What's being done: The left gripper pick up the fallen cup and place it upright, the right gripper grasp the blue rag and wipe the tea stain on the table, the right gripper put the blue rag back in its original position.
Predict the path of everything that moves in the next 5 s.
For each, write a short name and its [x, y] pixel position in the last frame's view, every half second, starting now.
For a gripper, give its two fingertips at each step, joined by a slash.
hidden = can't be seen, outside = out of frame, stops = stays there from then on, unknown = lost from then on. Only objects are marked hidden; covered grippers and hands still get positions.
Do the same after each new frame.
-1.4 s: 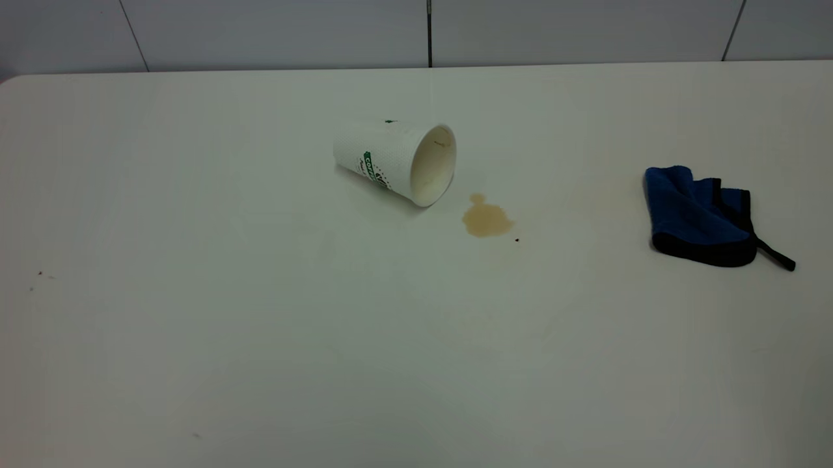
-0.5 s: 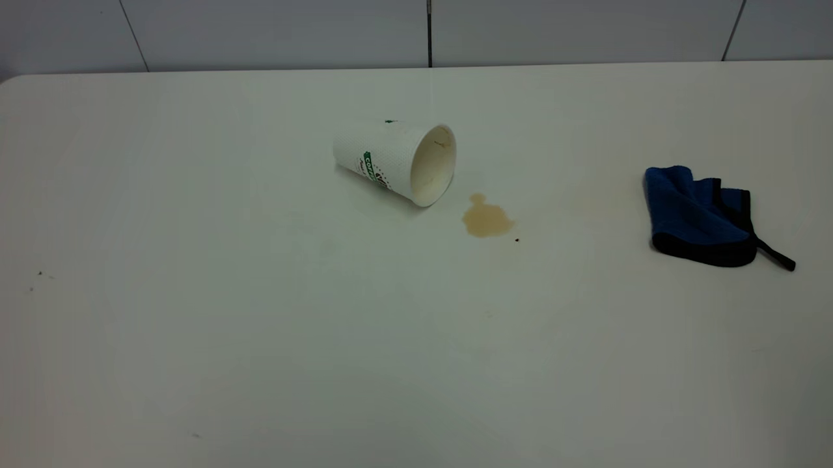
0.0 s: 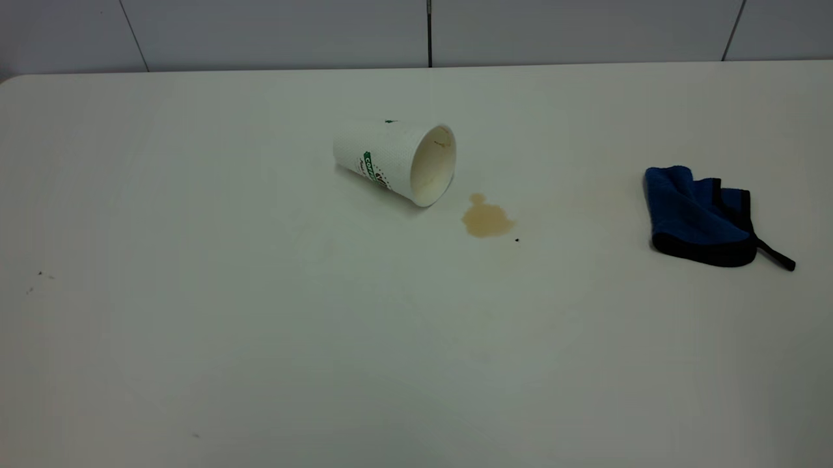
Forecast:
white paper cup: [397, 160] [397, 160] [397, 160] [397, 160] [397, 160] [397, 160] [397, 160] [397, 160] [397, 160] [385, 147] [369, 108]
robot's left gripper: outside outside outside [150, 22]/[204, 38] [345, 113]/[394, 144] [427, 101]/[466, 145] [435, 93]/[466, 134] [415, 91]/[447, 131] [402, 113]/[431, 152] [385, 118]/[405, 144] [353, 64]/[354, 64]

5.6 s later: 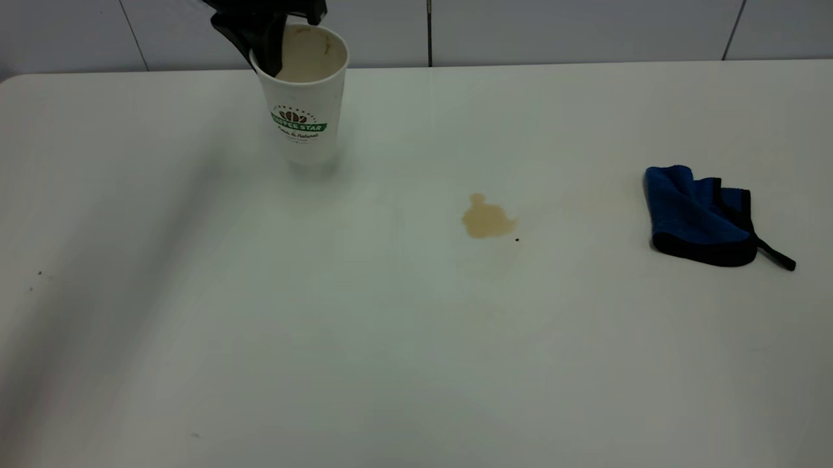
white paper cup: [302, 91] [318, 140] stops
robot's left gripper: [275, 69]/[276, 69] [292, 123]/[293, 124] [284, 118]/[307, 123] [257, 23]/[293, 28] outside outside outside outside outside outside outside

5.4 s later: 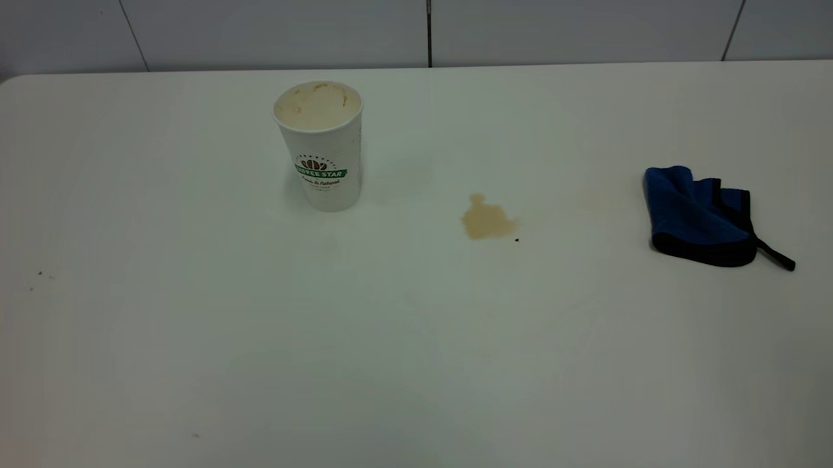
blue rag with black trim: [702, 220] [702, 220] [702, 220] [701, 219] [696, 216] [606, 202] [501, 227] [535, 237] [638, 211] [679, 203] [679, 203]
robot's right gripper: outside outside [713, 178]/[766, 160] [703, 194]/[750, 181] [690, 224]/[732, 215] [618, 206]/[624, 203] [483, 213]/[488, 210] [546, 248]/[551, 245] [686, 210]/[692, 208] [672, 193]/[714, 183] outside

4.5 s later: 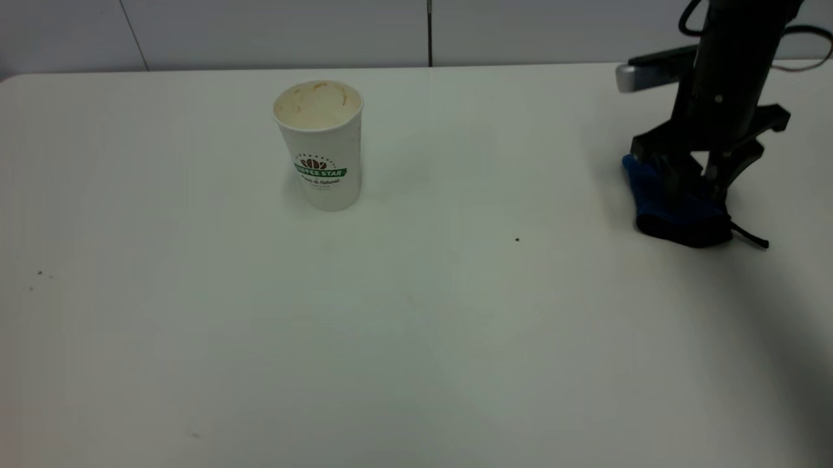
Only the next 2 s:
robot's right gripper: [671, 197]/[711, 187] outside outside outside outside

